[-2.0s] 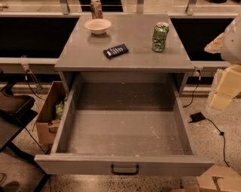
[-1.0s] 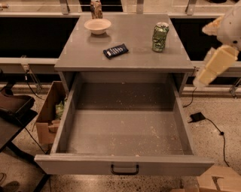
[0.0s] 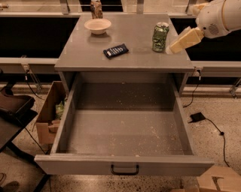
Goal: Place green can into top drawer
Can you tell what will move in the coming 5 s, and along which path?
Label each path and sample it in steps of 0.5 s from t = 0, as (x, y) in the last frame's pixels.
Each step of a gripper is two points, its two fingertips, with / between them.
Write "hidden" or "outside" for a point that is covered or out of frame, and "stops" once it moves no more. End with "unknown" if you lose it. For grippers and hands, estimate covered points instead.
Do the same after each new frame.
green can: (160, 37) (160, 37) (160, 37) (160, 37) (160, 37) (160, 37) (160, 36) (158, 34) (154, 36) (147, 40) (141, 44)
robot gripper: (168, 51)/(191, 9) (166, 45)/(191, 11) (164, 39)/(192, 14) (161, 35)/(189, 17) (156, 36)/(180, 20) (150, 37)/(171, 24) (149, 35)/(163, 26) (148, 33)/(161, 25) (143, 37)/(156, 26) (137, 42)/(150, 29) (130, 48)/(143, 31)

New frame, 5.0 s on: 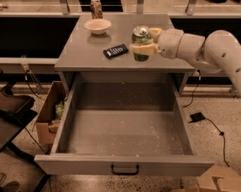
green can: (141, 44) (136, 57) (134, 66) (130, 75) (119, 93) (107, 105) (102, 110) (104, 111) (106, 111) stops
robot gripper: (130, 48)/(143, 31) (126, 61)/(139, 45) (124, 70)/(136, 54) (120, 79)/(132, 64) (108, 95)/(120, 82) (98, 108)/(109, 94) (95, 114)/(104, 100) (95, 119)/(107, 96) (95, 123)/(109, 93) (97, 128)/(111, 91) (104, 132)/(115, 93)

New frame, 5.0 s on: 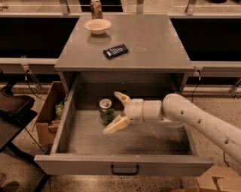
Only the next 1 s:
robot gripper: (104, 132)/(115, 93) (118, 125)/(126, 83) (131, 108)/(141, 62)

